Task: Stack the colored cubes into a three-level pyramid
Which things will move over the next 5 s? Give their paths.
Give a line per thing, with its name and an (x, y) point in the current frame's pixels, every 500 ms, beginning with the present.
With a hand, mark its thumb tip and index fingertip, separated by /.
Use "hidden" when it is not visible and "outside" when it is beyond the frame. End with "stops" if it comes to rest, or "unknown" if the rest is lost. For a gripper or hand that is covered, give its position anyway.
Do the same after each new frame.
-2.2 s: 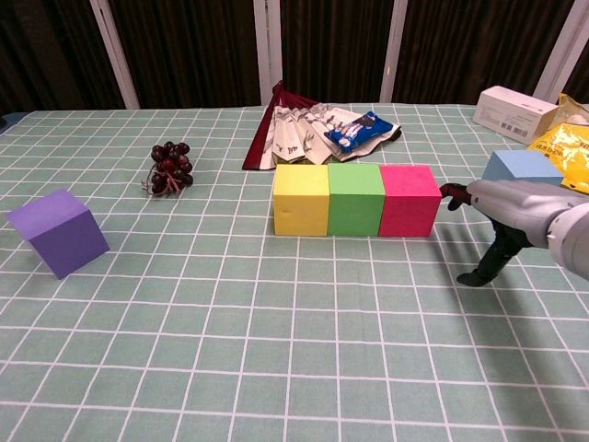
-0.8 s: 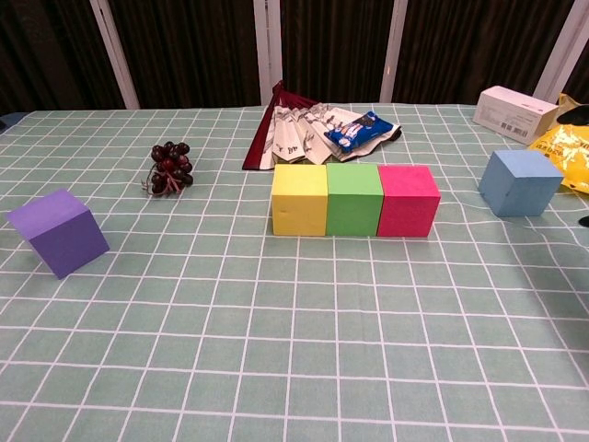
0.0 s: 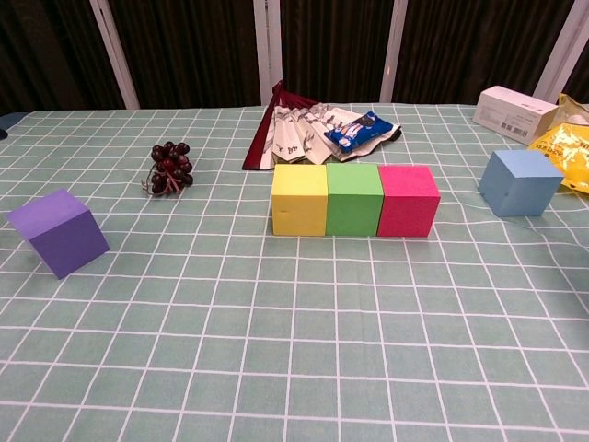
light blue cube: (520, 183) (520, 183) (520, 183) (520, 183) (523, 185) (525, 171) (515, 142) (488, 129) (440, 138) (403, 134) (390, 139)
right robot hand: outside (577, 166)/(547, 90) (552, 173)/(516, 106) (549, 194)/(525, 146) (535, 198)/(520, 155) (532, 184)/(521, 138) (526, 157)/(512, 102) (500, 145)/(485, 84) (445, 151)/(442, 96) (404, 145)/(409, 93) (391, 151)/(393, 99)

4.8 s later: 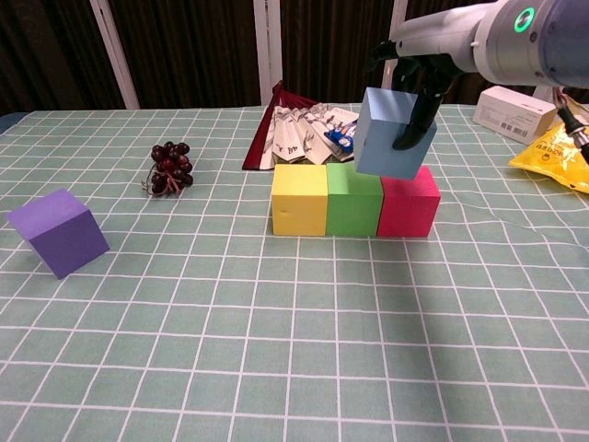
light blue cube: (394, 134) (385, 146) (380, 146) (384, 153) (387, 151) stops
right robot hand: (395, 146)/(398, 93) (387, 158)/(387, 107) (383, 158)/(380, 108) (386, 165)/(384, 115) (389, 163)/(387, 113) (393, 163)/(391, 114) (392, 163)/(390, 113) (392, 166)/(391, 116) stops

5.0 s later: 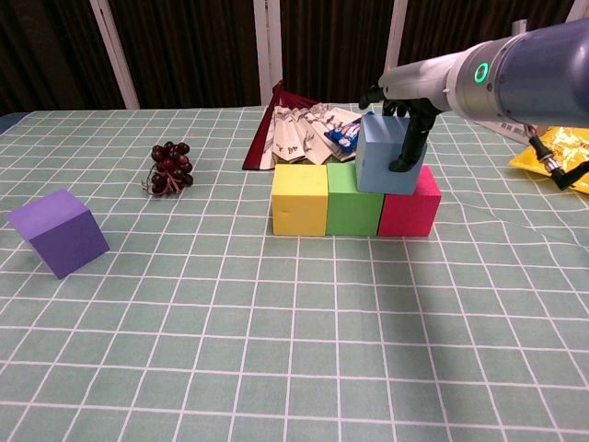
purple cube: (59, 233) (59, 233) (59, 233) (59, 233) (59, 233) (59, 233) (59, 233) (61, 232) (81, 197) (93, 174) (134, 190)
left robot hand: outside outside outside outside outside (0, 200)/(57, 119) (11, 237)/(73, 164) (40, 255)/(85, 203) (69, 217)/(97, 160) (94, 190)/(102, 137) (143, 205)/(140, 157)
right robot hand: (391, 168)/(387, 118) (396, 175)/(377, 104) (438, 168)/(406, 82) (546, 158)/(506, 57) outside outside outside outside outside outside outside

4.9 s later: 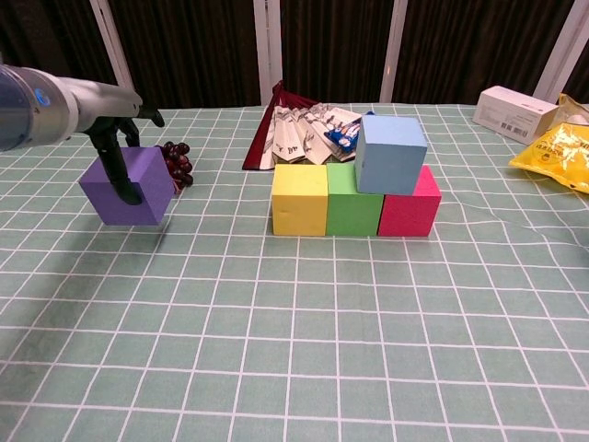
purple cube: (129, 186) (155, 204) (174, 199) (176, 198) (177, 199) (178, 200) (177, 199) (184, 180) (219, 137) (270, 123) (297, 135)
left robot hand: (138, 202)/(135, 153) (164, 219)/(158, 171) (185, 214)/(177, 167) (183, 206)/(185, 150) (171, 201)/(192, 142) (153, 206)/(182, 153) (150, 209)/(173, 164) (162, 190)/(180, 146) (198, 146)/(212, 99) (252, 128)/(263, 83) (280, 138)/(291, 95)

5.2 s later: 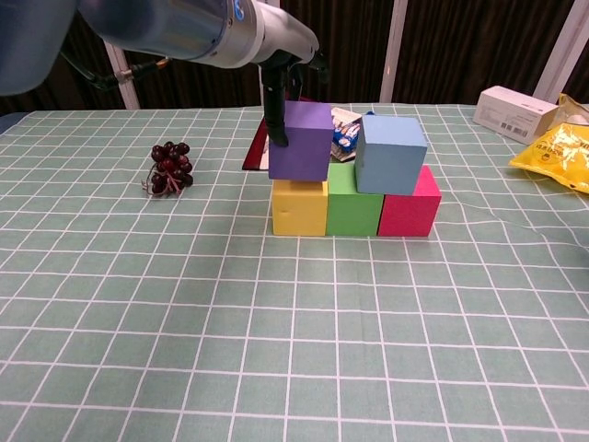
purple cube: (301, 141) (311, 145) (320, 146) (321, 148) (321, 151) (324, 153) (325, 155) (327, 153) (329, 154) stops
left robot hand: (284, 145)/(294, 101) (295, 149)/(304, 105) (304, 151)/(312, 107) (306, 153)/(313, 110) (306, 156)/(314, 112) (309, 157)/(317, 114) (310, 160)/(318, 117) (312, 159)/(319, 115) (314, 161)/(321, 117) stops

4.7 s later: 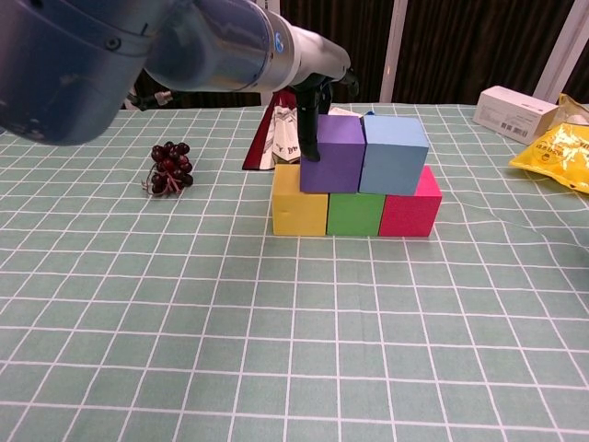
left robot hand: (317, 160)/(323, 116) (317, 160)/(324, 116) (315, 162)/(323, 117) (310, 167)/(327, 106) (300, 166)/(323, 94) (257, 171)/(284, 101) (212, 179)/(241, 117) (222, 198)/(251, 132) (243, 211)/(274, 140) (255, 215)/(286, 142) (243, 210)/(273, 138)

